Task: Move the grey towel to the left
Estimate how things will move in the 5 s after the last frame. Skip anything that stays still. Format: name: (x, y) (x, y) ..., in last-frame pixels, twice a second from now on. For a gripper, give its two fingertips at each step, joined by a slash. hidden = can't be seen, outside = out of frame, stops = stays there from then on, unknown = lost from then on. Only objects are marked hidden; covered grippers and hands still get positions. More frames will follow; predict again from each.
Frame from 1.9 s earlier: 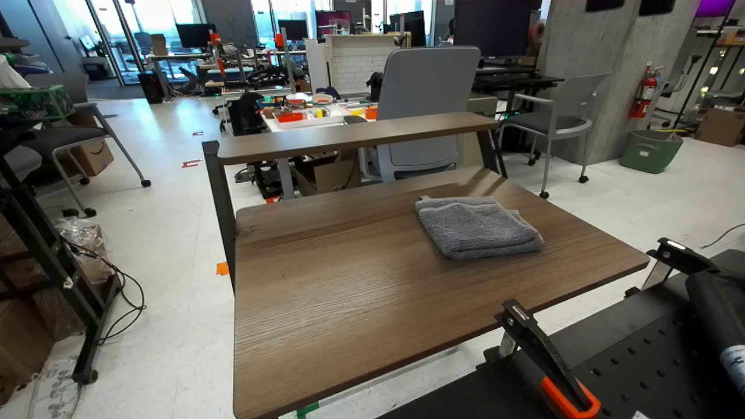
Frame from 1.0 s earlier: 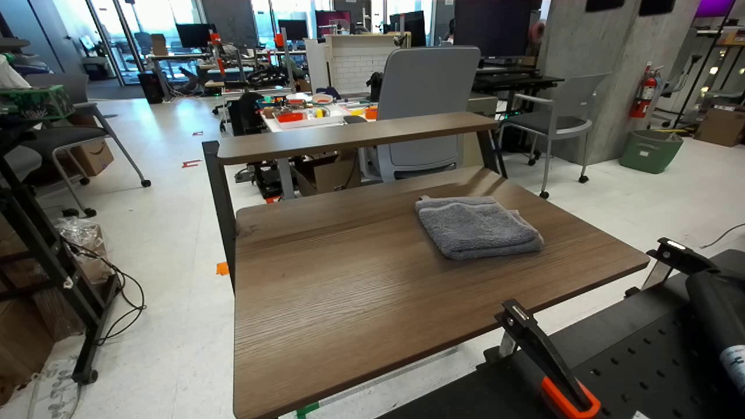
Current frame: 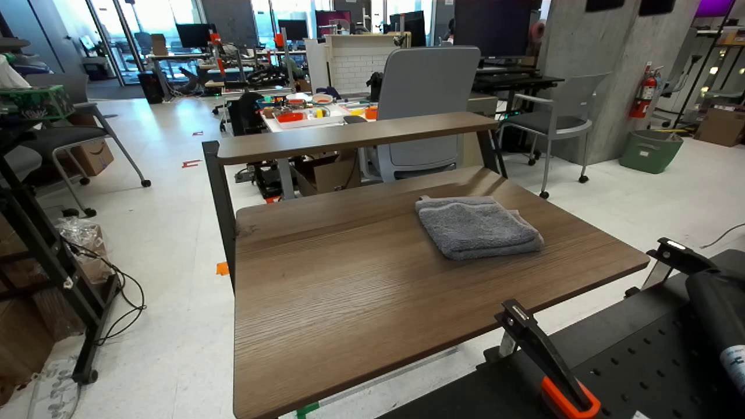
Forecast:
gripper: (657, 11)/(613, 8) (657, 11)/(613, 8) (657, 11)/(613, 8) (657, 11)/(613, 8) (657, 11)/(613, 8) (657, 11)/(613, 8) (657, 11)/(613, 8) (658, 13)/(613, 10) (637, 59)/(587, 64) (589, 115)/(540, 125) (541, 163)/(495, 170)

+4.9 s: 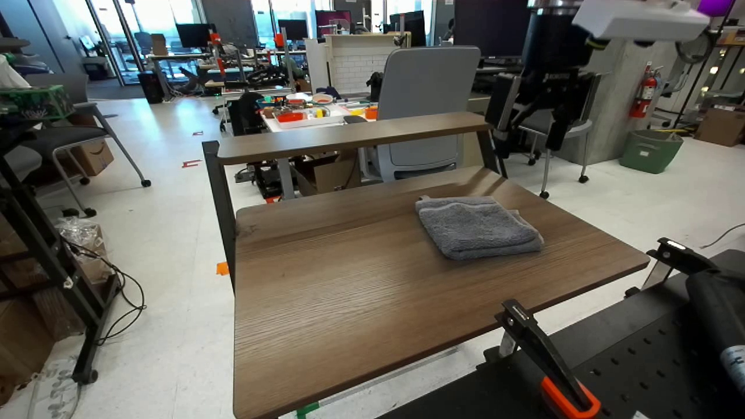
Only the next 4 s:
grey folded towel: (478, 227) (478, 227) (478, 227) (477, 227) (444, 235) (404, 246) (362, 263) (337, 276) (332, 280)
gripper: (551, 150)/(505, 157) (523, 193)/(480, 199) (525, 211)/(483, 215) (513, 226)/(473, 230) (485, 233)/(446, 240) (440, 244)/(402, 256) (400, 261)/(363, 283) (378, 269)/(340, 296) (378, 244)/(340, 270)

